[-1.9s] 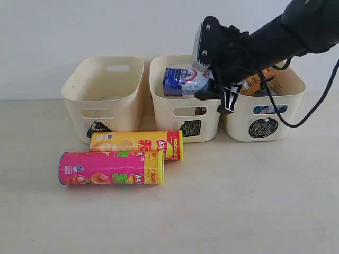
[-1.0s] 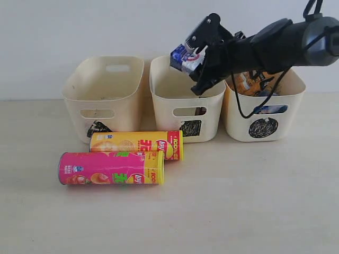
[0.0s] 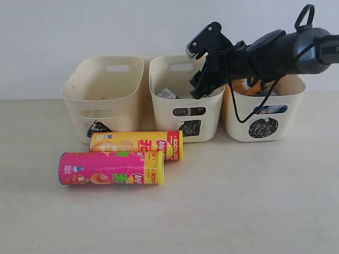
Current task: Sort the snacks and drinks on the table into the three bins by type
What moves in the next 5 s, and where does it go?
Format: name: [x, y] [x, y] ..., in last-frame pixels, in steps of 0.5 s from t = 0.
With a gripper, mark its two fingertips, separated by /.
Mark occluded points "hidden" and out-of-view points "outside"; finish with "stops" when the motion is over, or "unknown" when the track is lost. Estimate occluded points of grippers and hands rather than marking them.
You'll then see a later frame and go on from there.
robot's right gripper: [192, 82]/[208, 66] [198, 57]/[200, 56] [208, 87]/[208, 87] [285, 79]/[285, 79] outside outside outside outside outside outside outside

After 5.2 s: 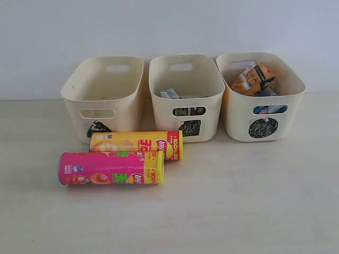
pink chips can: [111, 168] [111, 168] [111, 168] [111, 168] [111, 168] [111, 168] [111, 168] [111, 168] [111, 168] [111, 168] [108, 177]
robot's left gripper: outside outside outside outside outside outside [24, 127]/[24, 129] [61, 126]/[63, 152] [81, 137]/[83, 175] [84, 155]/[83, 191] [84, 170]/[81, 194]

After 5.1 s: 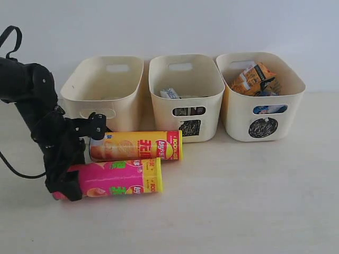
pink chips can: [108, 179] [100, 181] [95, 186] [93, 195] [96, 197] [102, 188] [104, 181] [105, 185] [99, 144] [95, 71] [97, 39]
robot's left gripper: [82, 175]/[78, 199] [73, 170]/[66, 196] [72, 161]/[66, 187] [61, 196]/[54, 223] [65, 197]/[59, 224] [83, 185]/[84, 214] [99, 177]/[104, 205] [103, 185]/[106, 208] [99, 162]/[100, 187] [88, 61]/[111, 75] [89, 32]/[115, 41]

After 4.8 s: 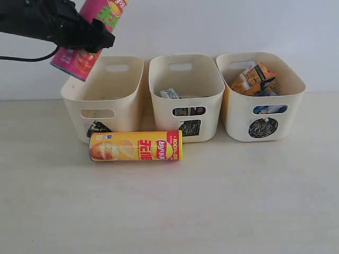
pink chips can: [94, 28] [100, 56] [106, 83] [113, 99] [117, 101] [116, 100] [111, 100] [105, 100] stops
robot's left gripper: [86, 32]/[113, 41] [98, 46]/[122, 54] [94, 71]/[117, 74] [88, 60]/[118, 65] [103, 57]/[105, 58] [98, 104]/[98, 105] [113, 122]/[113, 127] [120, 133]/[117, 163] [126, 129]/[121, 162] [130, 130]/[126, 162] [127, 126]/[120, 159]

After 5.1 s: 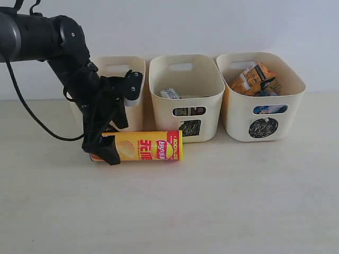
yellow chips can: [136, 146] [136, 146] [136, 146] [136, 146] [135, 148] [132, 155] [121, 127] [107, 74] [88, 32] [103, 50] [109, 64]
robot's left gripper: [125, 130]/[118, 163] [131, 135]/[125, 168] [144, 133]/[140, 168] [146, 129]/[146, 164] [144, 142]/[144, 167] [137, 151]/[136, 176] [139, 141]/[137, 169] [112, 67]/[126, 93] [82, 22]/[109, 33] [96, 48]/[121, 53] [97, 62]/[123, 65]

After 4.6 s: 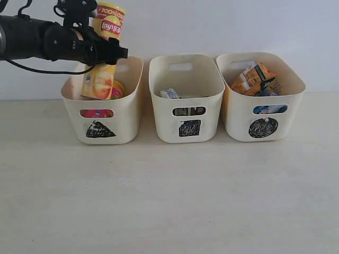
yellow chips can: [103, 51] [109, 66] [116, 80] [121, 92] stops
robot's left gripper: [97, 50]/[122, 53] [96, 62]/[125, 65] [90, 52]/[118, 57] [61, 58]/[63, 59] [24, 86]/[26, 87] outside outside outside outside outside outside

